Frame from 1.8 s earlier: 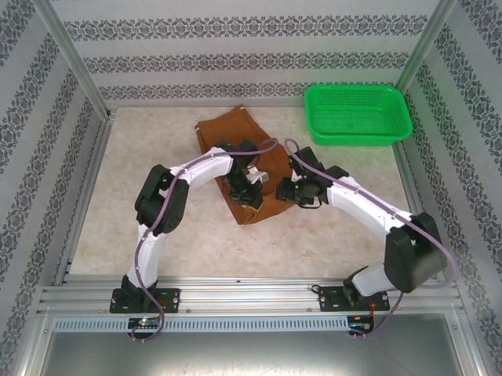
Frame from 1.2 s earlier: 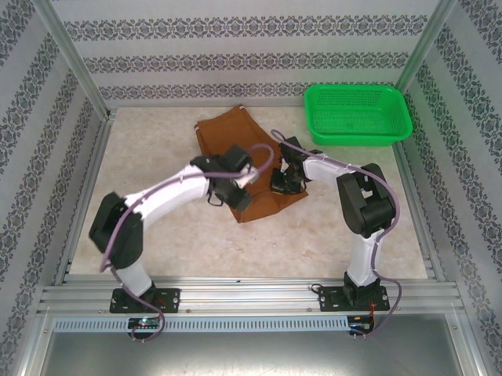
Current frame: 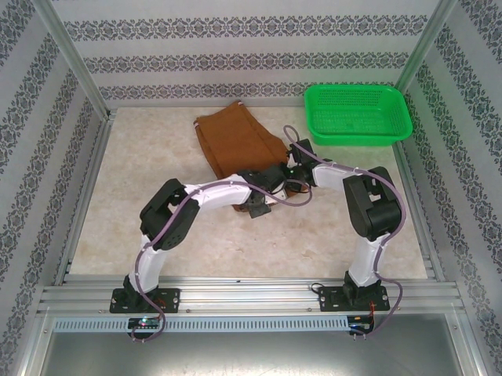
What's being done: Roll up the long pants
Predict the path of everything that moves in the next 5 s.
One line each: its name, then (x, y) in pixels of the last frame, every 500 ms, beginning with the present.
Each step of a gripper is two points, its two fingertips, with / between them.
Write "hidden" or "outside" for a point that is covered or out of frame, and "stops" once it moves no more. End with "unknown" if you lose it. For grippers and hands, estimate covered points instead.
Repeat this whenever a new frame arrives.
brown long pants: (246, 157) (245, 162) (245, 169) (245, 175) (235, 174) (233, 173) (237, 174) (236, 181) (233, 190) (229, 196) (218, 196)
robot's left gripper: (255, 205)/(256, 205) (260, 212)/(260, 212) (248, 206)/(248, 206) (246, 203)/(246, 203) (228, 189)/(249, 207) (238, 195)/(249, 218) (241, 205)/(243, 208) (263, 226)/(265, 226) (256, 218)/(257, 217) (249, 224)/(250, 222) (231, 198)/(255, 214)
robot's right gripper: (273, 182)/(274, 182) (286, 150)/(292, 154) (279, 160)/(285, 163) (268, 195)/(269, 195) (261, 191)/(261, 191) (261, 191)/(261, 192) (264, 190)/(265, 191) (276, 153)/(284, 157) (278, 178)/(278, 178) (247, 195)/(248, 195) (236, 194)/(236, 195)

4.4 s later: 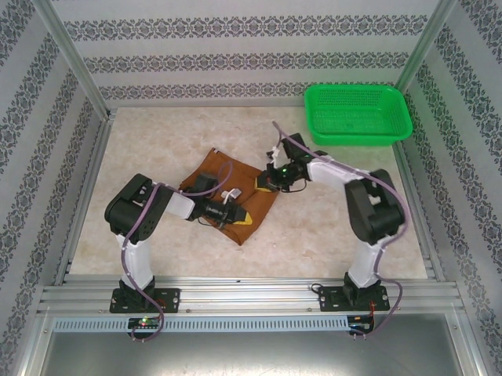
brown long pants: (231, 197) (220, 196) (223, 199) (229, 203) (245, 204) (244, 203) (238, 201) (231, 200) (224, 200) (224, 195) (254, 201)
robot's left gripper: (250, 224)/(251, 222) (230, 202)/(250, 204) (231, 208)/(244, 232) (239, 221)/(240, 222) (261, 221)/(264, 223) (249, 214)/(251, 213) (244, 215)/(246, 212) (233, 207)/(257, 227) (230, 209)/(244, 229) (229, 213)/(235, 221) (264, 212)/(265, 213)
robot's right gripper: (256, 188)/(256, 188) (236, 194)/(236, 194) (237, 196)/(237, 196) (244, 202)/(244, 202) (273, 161)/(280, 167) (272, 175)/(277, 178) (243, 196)/(244, 196) (232, 196)/(232, 196) (233, 197)/(233, 197) (237, 195)/(237, 195) (251, 176)/(256, 181)

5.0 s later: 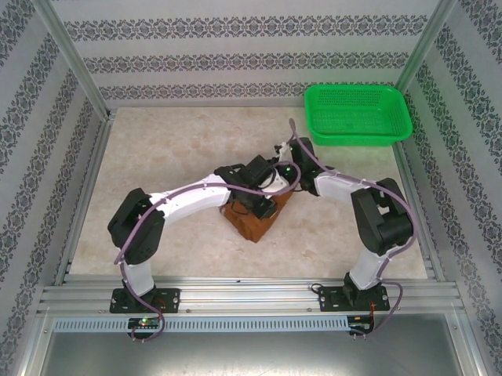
brown long pants: (256, 201) (268, 206) (271, 198) (260, 180) (249, 174) (244, 173) (268, 155) (335, 110) (351, 106) (348, 113) (348, 113)
robot's left gripper: (269, 211)/(270, 212) (261, 223)/(262, 223) (262, 205)/(263, 205) (259, 190)/(260, 189) (252, 185)/(252, 184) (244, 182)/(243, 181) (224, 154)/(237, 150) (212, 176)/(220, 174) (213, 175)/(221, 172) (208, 173)/(218, 171) (154, 162)/(174, 161)
robot's right gripper: (252, 172)/(257, 178) (283, 138)/(286, 146) (288, 165)/(306, 175) (266, 183)/(283, 193) (250, 173)/(267, 183) (237, 170)/(242, 175) (261, 156)/(266, 158) (347, 84)/(351, 89) (350, 114)/(350, 120) (366, 87)/(372, 114) (321, 142)/(351, 145)

